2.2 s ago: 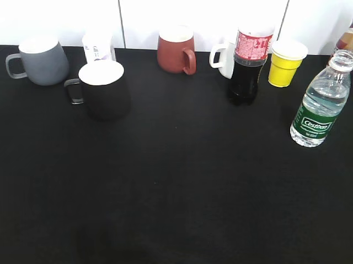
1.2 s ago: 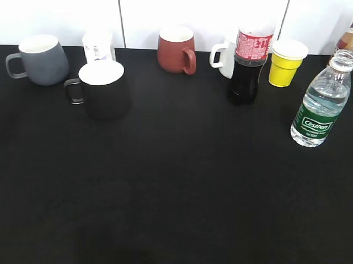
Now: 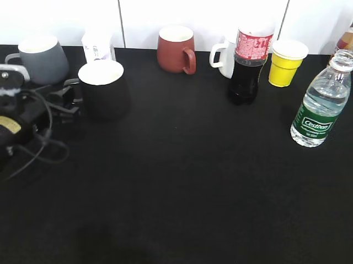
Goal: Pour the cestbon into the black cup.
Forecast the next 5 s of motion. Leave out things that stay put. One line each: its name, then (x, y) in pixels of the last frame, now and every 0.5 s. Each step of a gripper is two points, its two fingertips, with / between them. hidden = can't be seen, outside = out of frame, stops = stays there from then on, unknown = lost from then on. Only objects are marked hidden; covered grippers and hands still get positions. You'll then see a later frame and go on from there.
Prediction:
black mug with white interior: (101, 90) (101, 90) (105, 91) (127, 95) (141, 99) (141, 100) (141, 100) (142, 100) (142, 102) (150, 113) (186, 119)
green-label Cestbon water bottle: (322, 101) (322, 101) (322, 101) (322, 101) (322, 101) (322, 101) (322, 101) (322, 101) (321, 96) (318, 91) (322, 74)
robot's left gripper: (51, 91)/(68, 91) (52, 93)/(69, 93) (77, 82)/(84, 83) (103, 63)/(106, 64) (121, 75)/(124, 76) (122, 75)/(124, 76) (122, 75)/(124, 76) (122, 75)/(125, 76) (123, 76)/(126, 77) (129, 79)/(131, 81) (236, 80)/(239, 82)
robot's right gripper: outside outside outside outside outside outside outside (326, 131)/outside (292, 105)/(322, 99) (291, 98)/(311, 93) (308, 35)/(333, 8)

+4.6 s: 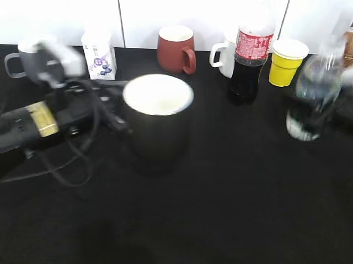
black mug with white interior: (154, 118) (198, 119) (242, 121) (278, 125) (280, 129) (280, 130) (280, 130) (260, 122) (173, 104) (108, 103) (107, 101)
green-label Cestbon water bottle: (317, 90) (324, 68) (331, 47) (336, 30) (337, 29) (338, 28) (339, 25) (340, 28) (343, 37) (342, 40) (339, 53)
robot's left gripper: (142, 87)/(144, 89) (252, 67)/(255, 70) (250, 70)/(253, 72) (258, 82)/(261, 84) (259, 84)/(262, 86) (261, 83)/(263, 86) (261, 83)/(264, 86) (256, 77)/(259, 80) (143, 77)/(145, 78) (91, 81)/(93, 81) (74, 96)/(87, 98)
robot's right gripper: (286, 93)/(307, 84) (309, 35)/(334, 2) (314, 27)/outside (315, 27)/outside (316, 25)/outside (317, 24)/outside (322, 17)/outside (319, 15)/outside (322, 19)/(344, 14) stops

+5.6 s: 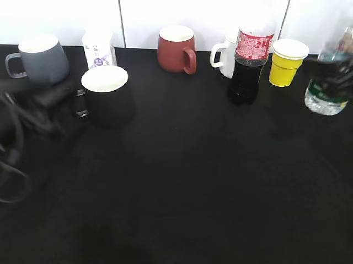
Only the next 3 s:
green-label Cestbon water bottle: (335, 69) (324, 83) (318, 91) stops
robot's left gripper: (47, 80)/(70, 86) (32, 44)/(56, 54) (43, 83)/(66, 89) outside/(3, 72) outside stops
robot's right gripper: (307, 65)/(329, 60) (286, 95)/(312, 89) (319, 118)/(352, 111) outside outside stops

